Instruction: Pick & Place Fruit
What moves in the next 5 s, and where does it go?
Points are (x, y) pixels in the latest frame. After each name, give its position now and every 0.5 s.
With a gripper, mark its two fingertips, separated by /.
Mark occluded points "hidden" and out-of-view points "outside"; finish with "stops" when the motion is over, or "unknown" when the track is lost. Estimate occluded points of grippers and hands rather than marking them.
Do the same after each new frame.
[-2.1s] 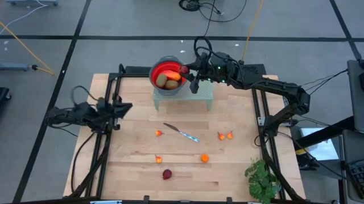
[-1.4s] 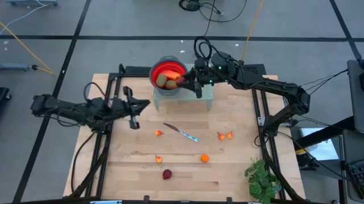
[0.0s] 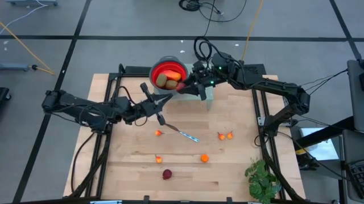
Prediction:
dark red plum: (180, 87) (180, 87) (180, 87) (180, 89) (180, 91) (180, 92) (181, 93) (180, 92) (177, 89) (174, 85) (172, 80)
robot's left gripper: (172, 93)/(173, 95) (172, 90)/(174, 94) (170, 83)/(177, 96) (176, 83)/(182, 96) (181, 82)/(186, 95) (183, 85)/(187, 99) (185, 89)/(187, 98) (184, 89)/(186, 97) (181, 84)/(183, 92) (175, 79)/(178, 86) (174, 73)/(177, 80)
robot's right gripper: (179, 90)/(178, 86) (179, 90)/(178, 86) (179, 90)/(178, 86) (178, 92)/(177, 88) (179, 93)/(178, 89) (179, 94)/(178, 90) (179, 95)/(178, 91) (179, 95)/(178, 90) (179, 91)/(179, 85) (181, 85)/(182, 80) (183, 85)/(184, 82)

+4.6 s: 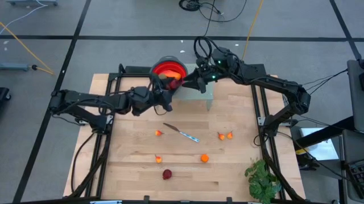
dark red plum: (173, 84) (172, 79) (172, 77) (172, 76) (172, 76) (174, 74) (173, 75) (172, 77) hidden hidden hidden
robot's left gripper: (175, 77)/(178, 85) (173, 72)/(177, 80) (173, 70)/(177, 78) (173, 71)/(178, 79) (173, 70)/(177, 77) (176, 66)/(180, 73) (175, 71)/(179, 77) (174, 73)/(179, 79) stops
robot's right gripper: (182, 84)/(183, 80) (184, 85)/(184, 82) (191, 78)/(192, 77) (205, 74)/(205, 74) (216, 79)/(216, 79) (222, 81)/(222, 81) (226, 82)/(226, 82) (231, 86)/(231, 86) stops

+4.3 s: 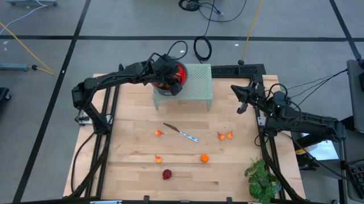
robot's left gripper: (176, 75)/(180, 81) (176, 75)/(180, 81) (175, 75)/(180, 82) (174, 71)/(179, 79) (167, 63)/(174, 72) (166, 74)/(170, 81) (169, 91)/(169, 92) (172, 107)/(172, 107) (165, 116)/(166, 117) (151, 120)/(151, 121) (143, 125)/(143, 126)
robot's right gripper: (231, 85)/(231, 85) (232, 85)/(232, 85) (232, 85)/(232, 85) (232, 85)/(232, 85) (231, 86)/(231, 86) (228, 89)/(228, 89) (225, 96)/(225, 96) (223, 105)/(223, 105) (224, 111)/(224, 111) (220, 115)/(220, 115) (207, 125)/(207, 125)

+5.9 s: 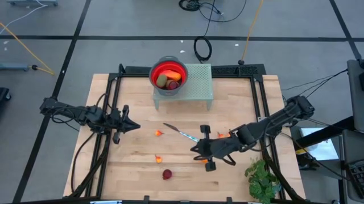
robot's right gripper: (191, 149)/(191, 149) (198, 158)/(198, 158) (200, 164)/(199, 160) (203, 166)/(200, 157) (205, 165)/(202, 155) stops

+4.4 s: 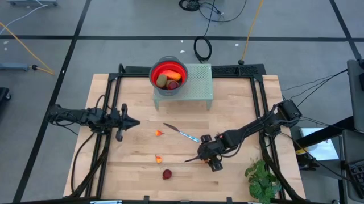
small orange: (205, 159) (205, 159) (200, 158) (196, 158) (187, 155) (169, 139) (163, 125) (163, 123) (163, 122) (166, 129) (171, 136)
robot's right gripper: (205, 163)/(202, 153) (205, 163)/(202, 154) (204, 162)/(201, 155) (203, 162)/(200, 156) (188, 160)/(186, 154) (164, 140)/(164, 133) (162, 127)/(162, 121) (162, 124)/(162, 120) (162, 119)/(162, 120) (162, 125)/(162, 125) (168, 135)/(165, 133)

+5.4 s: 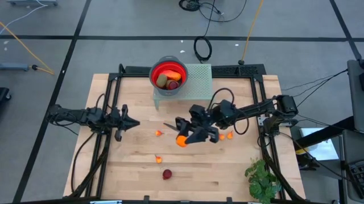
small orange: (182, 141) (178, 141) (174, 141) (170, 141) (170, 133) (172, 120) (177, 101) (190, 74) (193, 69) (196, 63) (199, 59)
robot's left gripper: (140, 123)/(140, 124) (140, 122)/(140, 122) (140, 122)/(140, 122) (140, 122)/(140, 122) (140, 122)/(140, 123) (140, 122)/(140, 123) (140, 122)/(140, 123) (140, 122)/(140, 122) (140, 117)/(140, 118) (140, 115)/(140, 116) (140, 113)/(140, 114)
robot's right gripper: (185, 141)/(178, 139) (206, 144)/(196, 142) (206, 145)/(196, 143) (169, 142)/(167, 140) (167, 135)/(168, 132) (169, 123)/(172, 118) (172, 103)/(176, 98) (190, 71)/(195, 66) (195, 59)/(199, 55) stops

